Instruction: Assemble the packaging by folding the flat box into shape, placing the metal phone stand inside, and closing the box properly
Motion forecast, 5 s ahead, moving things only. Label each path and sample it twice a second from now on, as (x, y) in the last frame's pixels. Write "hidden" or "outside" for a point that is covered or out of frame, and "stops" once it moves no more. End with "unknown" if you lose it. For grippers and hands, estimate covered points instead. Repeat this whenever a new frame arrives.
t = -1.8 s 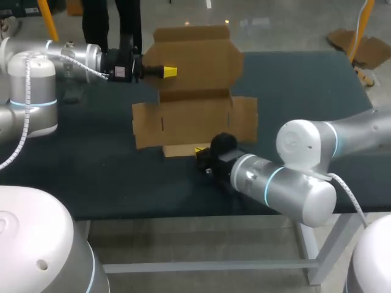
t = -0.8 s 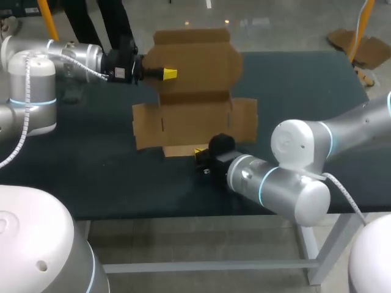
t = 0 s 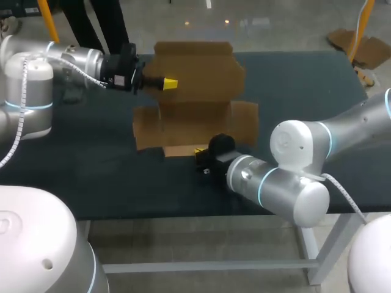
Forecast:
brown cardboard box: (195, 103) (196, 107) (197, 110) stops
robot's left gripper: (172, 83) (172, 91) (175, 98) (175, 101) stops
robot's right gripper: (200, 153) (200, 153) (200, 153) (200, 153) (200, 153) (200, 153) (200, 153) (201, 154) (211, 158) (234, 162) (259, 163)

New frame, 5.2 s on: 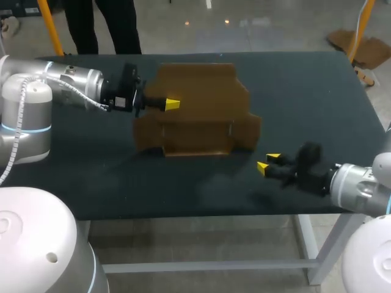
robot's right gripper: (267, 162) (276, 153) (272, 142) (258, 133) (254, 134) (249, 138) (243, 142) (234, 148) (230, 148) (232, 151) (238, 157)

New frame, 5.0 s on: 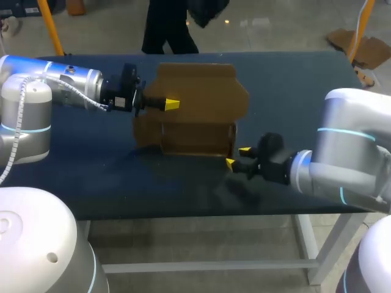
robot's right gripper: (238, 157) (252, 157) (262, 149) (252, 142) (240, 141) (234, 141) stops

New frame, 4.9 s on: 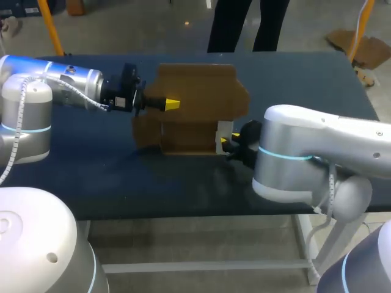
brown cardboard box: (193, 112) (193, 112) (193, 112) (193, 112) (193, 112) (194, 113) (195, 117) (196, 122) (202, 122) (211, 118) (218, 113)
robot's left gripper: (174, 103) (174, 103) (174, 103) (174, 103) (174, 103) (174, 103) (173, 97) (166, 99) (157, 103) (145, 102) (134, 104)
robot's right gripper: (231, 140) (232, 140) (232, 139) (231, 136) (231, 134) (231, 135) (232, 135) (234, 134) (239, 129) (241, 128) (243, 126)

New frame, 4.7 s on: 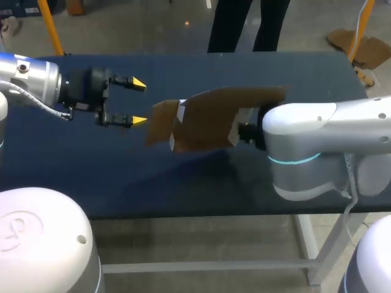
brown cardboard box: (214, 116) (220, 110) (226, 105) (230, 95) (228, 87) (217, 86) (210, 92) (204, 100) (200, 106) (196, 108) (192, 114)
robot's left gripper: (139, 103) (132, 103) (128, 100) (129, 100) (128, 101) (131, 102) (129, 105) (127, 109) stops
robot's right gripper: (242, 127) (243, 125) (243, 124) (245, 121) (251, 121) (249, 124) (247, 130) (244, 133) (242, 136) (241, 138) (235, 138)

